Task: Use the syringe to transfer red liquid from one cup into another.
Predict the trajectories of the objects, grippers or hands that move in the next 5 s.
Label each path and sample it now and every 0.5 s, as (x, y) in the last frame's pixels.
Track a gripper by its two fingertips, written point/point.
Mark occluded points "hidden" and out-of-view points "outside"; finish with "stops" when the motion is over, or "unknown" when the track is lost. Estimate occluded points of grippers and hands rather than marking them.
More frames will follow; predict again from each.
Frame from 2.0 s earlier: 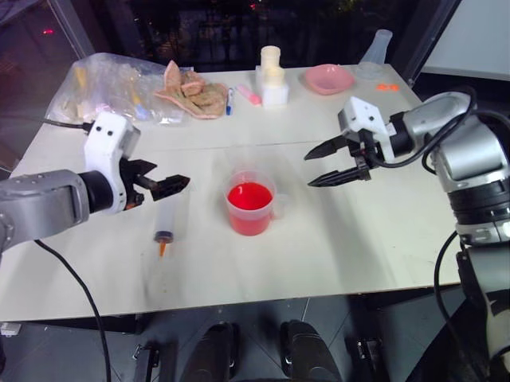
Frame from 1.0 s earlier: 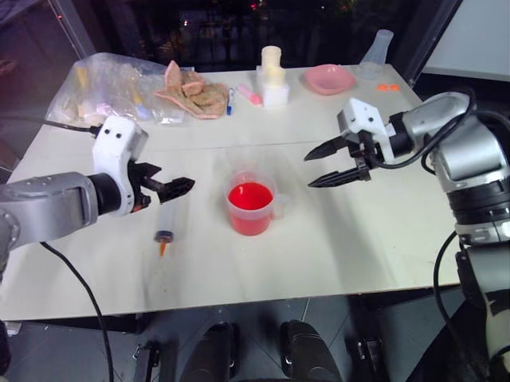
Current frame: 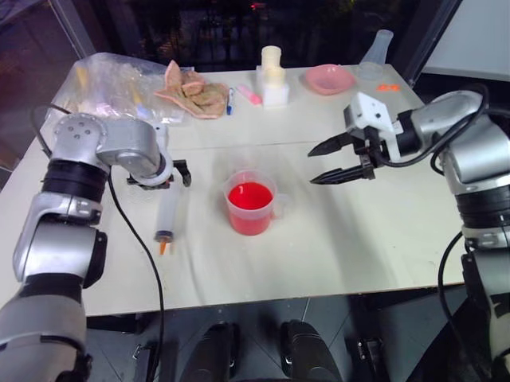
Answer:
clear syringe with orange tip: (167, 208) (167, 208) (179, 204) (194, 144) (255, 71) (276, 126) (271, 138) (266, 150) (264, 158) (257, 162) (258, 158)
left gripper: (188, 185)/(142, 172) (190, 197)/(142, 189) (190, 197)/(170, 193) (204, 130)/(185, 124) (269, 50)/(248, 40) (296, 115)/(274, 101) (291, 128)/(270, 114) (286, 142)/(265, 126) (285, 152)/(262, 136) (277, 158)/(254, 143) (277, 157)/(254, 142)
right gripper: (309, 181)/(308, 155) (311, 185)/(308, 159) (313, 186)/(312, 159) (314, 173)/(316, 148) (313, 132)/(322, 113) (309, 113)/(317, 98) (288, 118)/(298, 105) (267, 124)/(279, 112) (257, 121)/(267, 116) (248, 125)/(256, 120) (251, 120)/(259, 113)

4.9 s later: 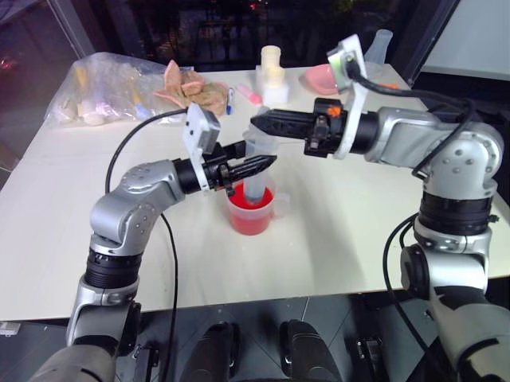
clear syringe with orange tip: (258, 158) (256, 157) (254, 156) (248, 128) (233, 85) (233, 100) (234, 108) (235, 110) (236, 113) (235, 117) (235, 121)
left gripper: (277, 157)/(254, 142) (275, 156)/(252, 142) (273, 156)/(250, 142) (266, 128)/(241, 118) (253, 83)/(223, 77) (252, 96)/(222, 91) (252, 105)/(224, 99) (253, 107)/(225, 102) (253, 109)/(225, 104) (252, 111)/(225, 106) (250, 114)/(223, 109)
right gripper: (250, 120)/(258, 114) (252, 118)/(261, 108) (254, 115)/(265, 103) (271, 120)/(281, 105) (274, 135)/(283, 118) (250, 91)/(265, 79) (225, 78)/(243, 67) (219, 76)/(234, 67) (220, 76)/(230, 70) (219, 80)/(227, 76) (218, 87)/(226, 82)

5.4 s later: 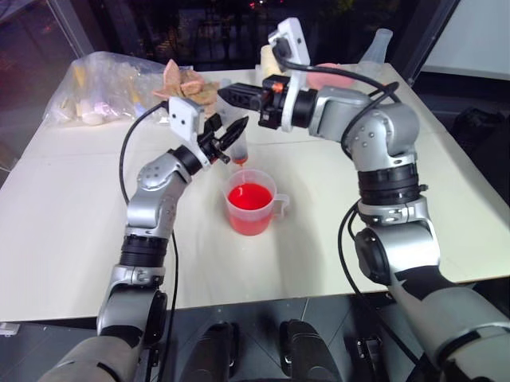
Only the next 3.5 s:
clear syringe with orange tip: (234, 125) (237, 129) (237, 118) (237, 102) (202, 104) (176, 153) (172, 199) (173, 201)
left gripper: (249, 116)/(222, 111) (251, 118)/(225, 114) (252, 107)/(225, 102) (251, 88)/(222, 85) (215, 86)/(190, 81) (188, 135)/(167, 123) (188, 179)/(162, 166) (188, 171)/(154, 158)
right gripper: (217, 92)/(225, 88) (222, 99)/(229, 95) (238, 109)/(246, 105) (271, 112)/(278, 108) (287, 113)/(293, 110) (289, 156)/(293, 139) (291, 198)/(292, 167) (293, 204)/(293, 173)

